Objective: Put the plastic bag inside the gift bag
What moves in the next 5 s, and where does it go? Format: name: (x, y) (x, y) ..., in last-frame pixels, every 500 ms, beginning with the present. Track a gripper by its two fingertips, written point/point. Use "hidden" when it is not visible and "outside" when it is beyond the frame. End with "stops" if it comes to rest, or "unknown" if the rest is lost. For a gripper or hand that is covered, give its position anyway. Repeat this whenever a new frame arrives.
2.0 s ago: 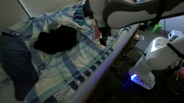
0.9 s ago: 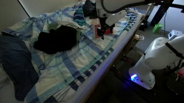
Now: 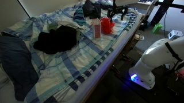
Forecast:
gripper: (121, 20)/(111, 22) (124, 19)/(114, 21) (125, 17)/(117, 21) (126, 17)/(119, 22) (124, 17)/(118, 22) (119, 20)/(114, 26) (117, 20)/(114, 26) (116, 20)/(113, 26) (110, 21)/(107, 26) (107, 20)/(104, 25) (108, 21)/(104, 26)

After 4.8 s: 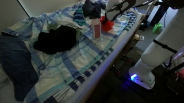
red plastic bag: (106, 23) (106, 23) (106, 22) (104, 12) (101, 6) (97, 9) (95, 13) (96, 17) (97, 19) stops
gripper: (107, 20)/(104, 25) (107, 24)/(104, 27) (105, 22)/(104, 23) (106, 10)/(106, 10) (102, 3)/(102, 3) (94, 9)/(94, 9) (94, 15)/(94, 15) (95, 18)/(95, 19) (97, 21)/(96, 21) (97, 23)/(97, 23) (97, 24)/(97, 25)

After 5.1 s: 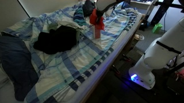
gripper: (97, 25)/(97, 25) (99, 26)/(98, 27) (99, 27)/(99, 27) (99, 27)/(99, 28) (98, 27)/(98, 27) (98, 22)/(97, 25) (98, 18)/(96, 23) (98, 17)/(95, 22) (97, 17)/(94, 22) (96, 17)/(93, 22) (96, 13)/(94, 18)

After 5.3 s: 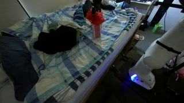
red plastic bag: (95, 17) (95, 17) (95, 17) (95, 17) (95, 16) (96, 18) stops
gripper: (97, 11)/(94, 17) (96, 9)/(93, 13) (93, 8)/(92, 10) (91, 9)/(91, 9) (91, 11)/(91, 11) (93, 13)/(93, 13) (95, 17)/(95, 17) (97, 20)/(97, 20) (98, 23)/(98, 23) (98, 25)/(98, 25) (98, 27)/(98, 27)

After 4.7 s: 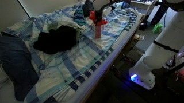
gripper: (98, 26)/(98, 26) (98, 27)/(98, 27) (98, 25)/(97, 25) (98, 19)/(95, 22) (97, 15)/(95, 19) (97, 15)/(95, 17) (96, 16)/(96, 16) (96, 19)/(96, 19) (97, 25)/(97, 25) (97, 26)/(97, 26) (96, 24)/(96, 24)

